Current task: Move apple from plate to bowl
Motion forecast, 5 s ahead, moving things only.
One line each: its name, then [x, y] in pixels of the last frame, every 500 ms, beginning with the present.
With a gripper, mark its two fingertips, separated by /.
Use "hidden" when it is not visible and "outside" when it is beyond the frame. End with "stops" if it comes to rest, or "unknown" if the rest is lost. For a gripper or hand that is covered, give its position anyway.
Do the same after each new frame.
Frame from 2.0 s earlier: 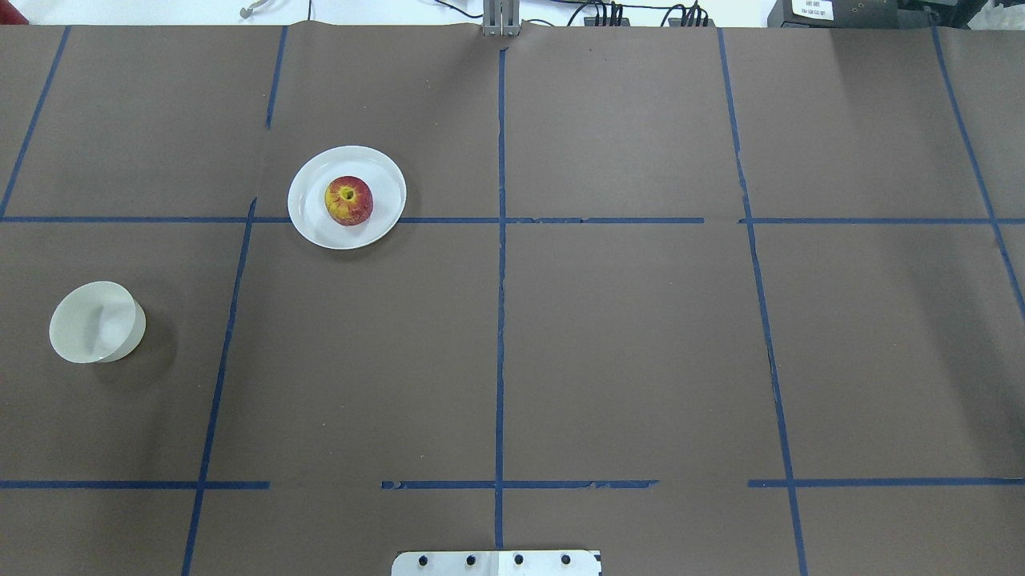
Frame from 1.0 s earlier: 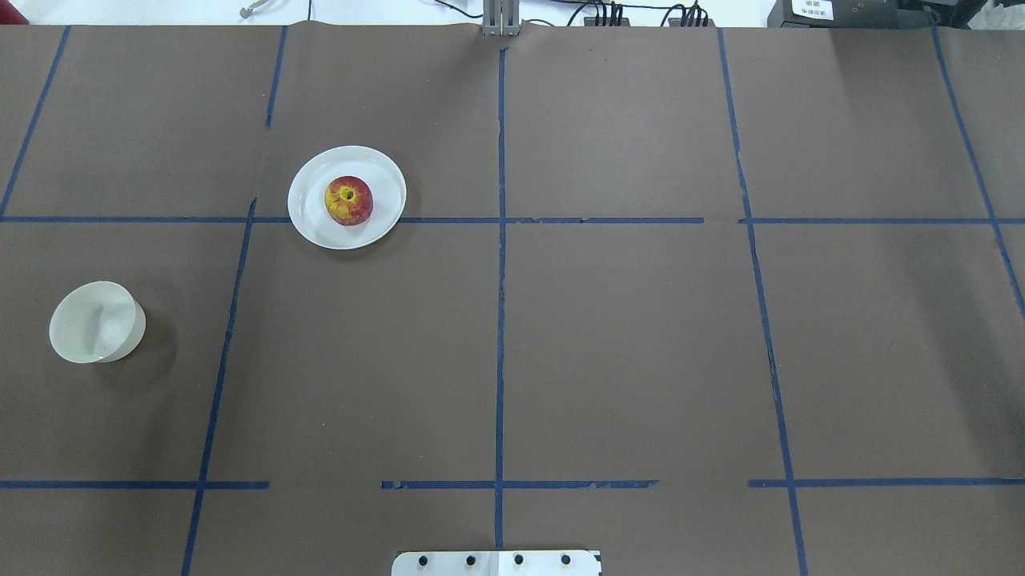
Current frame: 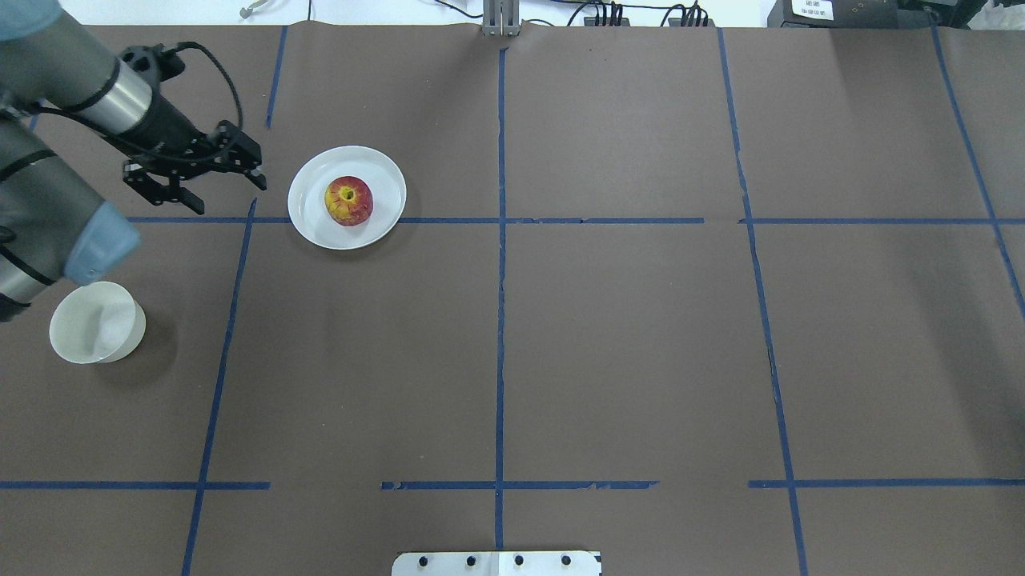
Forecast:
red and yellow apple: [349, 200] [349, 200] [349, 200] [347, 201] [343, 202] [338, 204] [280, 222] [175, 255] [106, 285] [98, 314] [100, 324]
robot's left gripper: [204, 206]/[262, 185] [293, 206]/[351, 187] [311, 208]/[367, 194] [315, 207]/[371, 193] [315, 205]/[370, 191] [309, 206]/[361, 195] [313, 195]/[355, 184] [182, 218]/[233, 210] [74, 287]/[127, 284] [83, 315]/[130, 312] [71, 321]/[132, 317]

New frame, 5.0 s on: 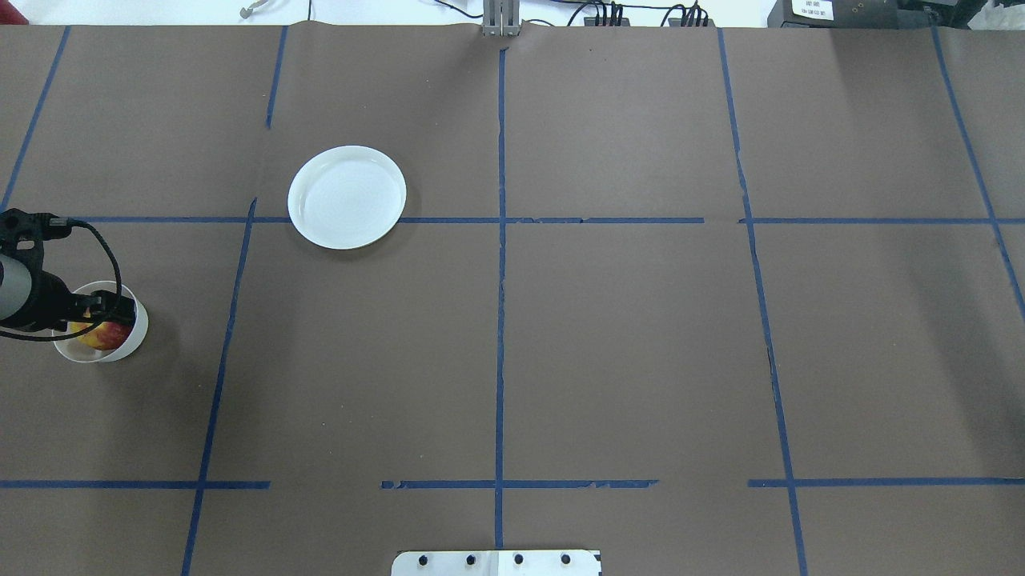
robot's left gripper: [67, 323]/[129, 319] outside/[21, 333] outside outside outside outside outside outside outside outside outside

